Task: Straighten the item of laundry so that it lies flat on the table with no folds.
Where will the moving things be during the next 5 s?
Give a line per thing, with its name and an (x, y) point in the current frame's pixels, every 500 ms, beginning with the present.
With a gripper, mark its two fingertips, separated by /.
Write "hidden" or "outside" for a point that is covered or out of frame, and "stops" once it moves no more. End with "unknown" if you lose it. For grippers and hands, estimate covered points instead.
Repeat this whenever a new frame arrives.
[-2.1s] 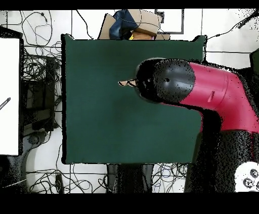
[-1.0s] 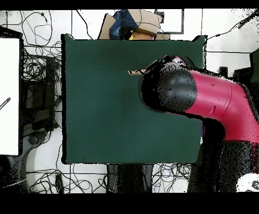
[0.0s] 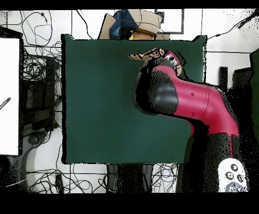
tan towel: (156, 61) (157, 61) (158, 61) (158, 63) (157, 65) (155, 68) (154, 73) (151, 83) (146, 95) (144, 98) (143, 100)
gripper: (165, 53)/(165, 53) (163, 55)/(163, 55) (162, 55)/(162, 55) (156, 58)/(156, 58) (154, 63)/(155, 63) (149, 70)/(149, 70) (146, 78)/(146, 78) (142, 89)/(143, 89) (134, 103)/(134, 103) (126, 109)/(126, 109) (125, 111)/(125, 111)

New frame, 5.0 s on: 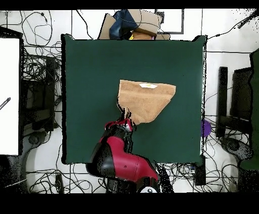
tan towel: (143, 100) (143, 100) (143, 100) (143, 101) (142, 102) (142, 103) (141, 104) stops
gripper: (125, 113)/(125, 113) (125, 111)/(125, 111) (124, 110)/(125, 110) (121, 112)/(121, 112) (122, 114)/(122, 114) (121, 117)/(122, 117) (118, 120)/(119, 120) (118, 122)/(118, 122) (118, 123)/(119, 123) (117, 123)/(120, 123) (115, 123)/(122, 123)

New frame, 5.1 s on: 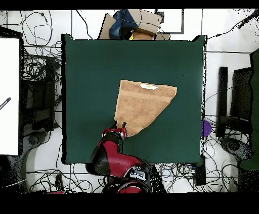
gripper: (115, 123)/(122, 123) (115, 123)/(122, 122) (118, 118)/(126, 118) (119, 110)/(127, 111) (116, 106)/(124, 107) (117, 101)/(125, 102) (118, 93)/(126, 95) (114, 83)/(122, 86) (110, 81)/(117, 84) (110, 85)/(117, 88) (110, 91)/(117, 93)

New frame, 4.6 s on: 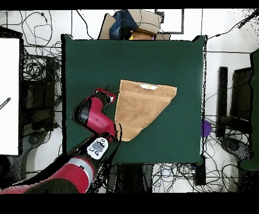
gripper: (110, 87)/(117, 89) (111, 90)/(117, 92) (116, 84)/(123, 86) (120, 76)/(127, 78) (120, 73)/(127, 75) (120, 75)/(127, 77) (122, 80)/(128, 81) (123, 82)/(129, 83) (124, 80)/(131, 81) (121, 75)/(128, 76) (117, 74)/(124, 76)

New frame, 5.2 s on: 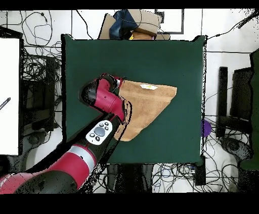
gripper: (116, 74)/(124, 76) (117, 77)/(124, 79) (117, 78)/(124, 79) (117, 78)/(124, 79) (116, 78)/(123, 80) (117, 79)/(123, 81) (116, 79)/(123, 81) (116, 79)/(123, 81) (116, 80)/(123, 81) (116, 80)/(122, 81) (119, 80)/(119, 80)

